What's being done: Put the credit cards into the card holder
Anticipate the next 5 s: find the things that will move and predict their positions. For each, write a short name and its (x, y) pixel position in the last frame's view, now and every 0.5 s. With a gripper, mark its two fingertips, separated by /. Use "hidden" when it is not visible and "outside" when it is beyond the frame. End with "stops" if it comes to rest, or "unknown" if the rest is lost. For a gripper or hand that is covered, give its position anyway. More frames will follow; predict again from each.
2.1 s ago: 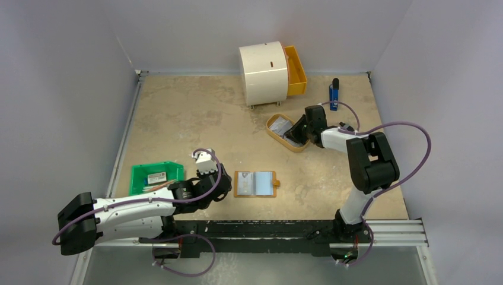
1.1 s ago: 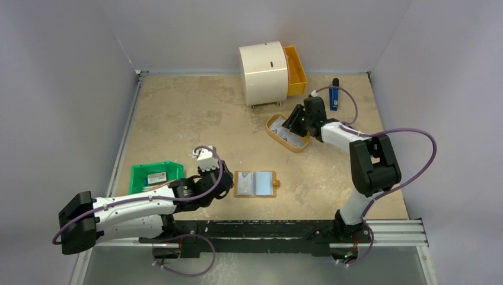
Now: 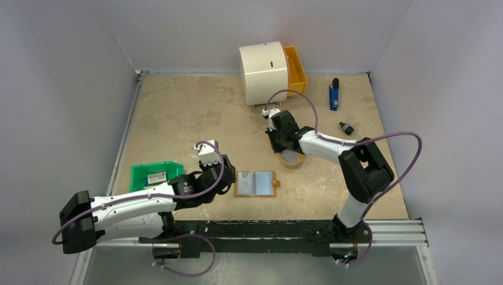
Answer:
orange oval tray: (288, 149) (279, 149) (270, 149) stops
silver credit card: (289, 154) hidden hidden (272, 150) stops
robot's left gripper: (223, 169)/(233, 167) (219, 171)/(229, 168) (217, 171)/(227, 168) (222, 146)/(237, 143) (233, 135)/(246, 134) (242, 139)/(249, 139) (240, 144)/(242, 144) (242, 150)/(244, 149) (240, 151)/(247, 148) (234, 146)/(243, 142) (226, 155)/(235, 151)
robot's right gripper: (273, 147)/(273, 147) (260, 153)/(260, 153) (258, 156)/(261, 151) (272, 144)/(285, 141) (279, 158)/(291, 158) (277, 156)/(288, 157) (270, 149)/(280, 153) (262, 140)/(271, 145) (260, 142)/(269, 146) (258, 143)/(268, 146) (255, 144)/(264, 148)

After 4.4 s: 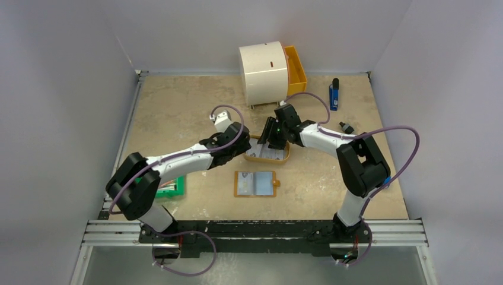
robot's left gripper: (238, 147)/(247, 142) (226, 156)/(235, 152) (227, 155)/(235, 151) (227, 156)/(236, 152) (229, 156)/(237, 152) (231, 157)/(238, 153) (231, 154)/(242, 150) stops
robot's right gripper: (259, 142)/(268, 146) (254, 144)/(264, 148) (258, 146)/(262, 147) (261, 148)/(263, 149) (258, 149)/(267, 153) (259, 150)/(265, 153) (263, 151)/(267, 153) (267, 152)/(269, 153) (268, 151)/(268, 152) (268, 149)/(268, 149) (269, 145)/(269, 145)

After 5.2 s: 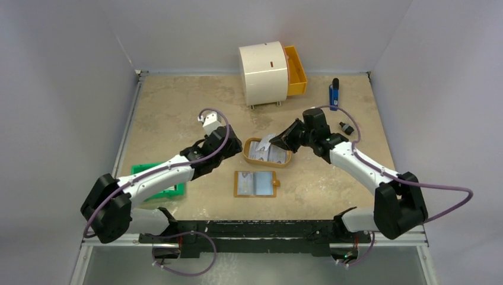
silver credit card: (266, 144) (283, 157) (294, 179) (296, 179) (296, 179) (294, 179) (292, 179) (291, 179) (290, 181) (286, 181) (281, 181)
robot's left gripper: (229, 146)/(239, 142) (241, 163)/(253, 162) (254, 181)/(267, 184) (260, 180)/(270, 183) (260, 180)/(268, 182) (262, 180)/(263, 181) (253, 180)/(265, 183) (256, 184)/(267, 187) (258, 184)/(260, 184) stops
robot's right gripper: (270, 141)/(270, 141) (286, 153)/(286, 153) (297, 177)/(297, 177) (300, 177)/(300, 177) (300, 177)/(300, 177) (298, 176)/(298, 176) (296, 176)/(296, 176) (296, 176)/(296, 176) (295, 177)/(295, 177) (284, 181)/(284, 181) (279, 185)/(279, 185)

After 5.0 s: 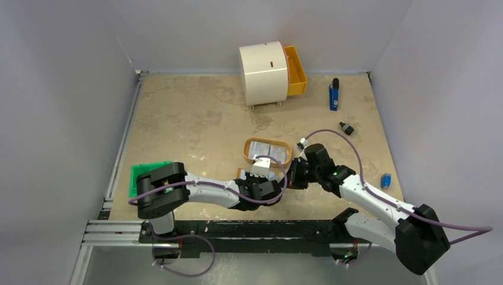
silver credit card: (281, 180) (276, 184) (271, 187) (267, 188) (266, 187) (264, 185) (263, 185) (261, 185) (259, 184) stops
robot's left gripper: (257, 184)/(258, 184) (257, 184)/(258, 184) (252, 182)/(257, 183) (247, 175)/(254, 176) (244, 178)/(249, 178) (236, 181)/(239, 181) (237, 180)/(240, 181) (234, 180)/(238, 181) (228, 183)/(231, 183) stops
robot's right gripper: (279, 184)/(279, 184) (276, 187)/(276, 187) (271, 187)/(271, 187) (263, 185)/(263, 185) (261, 186)/(261, 186) (262, 184)/(262, 184) (260, 184)/(260, 184) (259, 184)/(259, 184) stops

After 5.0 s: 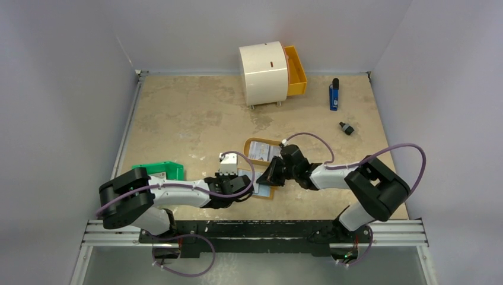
orange card holder: (255, 184) (256, 187) (259, 188) (259, 187) (258, 187) (258, 187) (257, 186) (257, 185) (255, 185) (249, 186) (238, 190)
robot's left gripper: (230, 183)/(233, 183) (232, 184)/(235, 184) (235, 184)/(237, 184) (235, 185)/(237, 185) (230, 185)/(234, 184) (220, 180)/(228, 180) (218, 181)/(226, 180) (221, 181)/(228, 180) (227, 184)/(234, 183) stops
robot's right gripper: (257, 181)/(257, 181) (253, 182)/(253, 182) (256, 183)/(256, 183) (253, 184)/(253, 184) (253, 179)/(262, 184) (272, 188)/(285, 189) (281, 189)/(284, 189) (285, 181)/(286, 180) (266, 173)/(266, 173) (268, 177)/(268, 177) (250, 185)/(250, 185)

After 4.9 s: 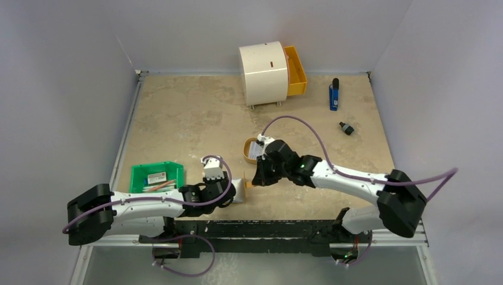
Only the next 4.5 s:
robot's left gripper: (226, 186)/(231, 185) (215, 185)/(219, 184) (214, 188)/(225, 186) (230, 185)/(238, 183) (233, 188)/(238, 187) (223, 189)/(231, 187) (221, 188)/(228, 186) stops
robot's right gripper: (254, 182)/(254, 182) (243, 182)/(243, 182) (265, 187)/(265, 187) (263, 187)/(263, 187) (248, 185)/(249, 185) (243, 187)/(243, 187) (240, 184)/(241, 184) (239, 184)/(243, 184) (250, 188)/(257, 188) (237, 188)/(250, 186)

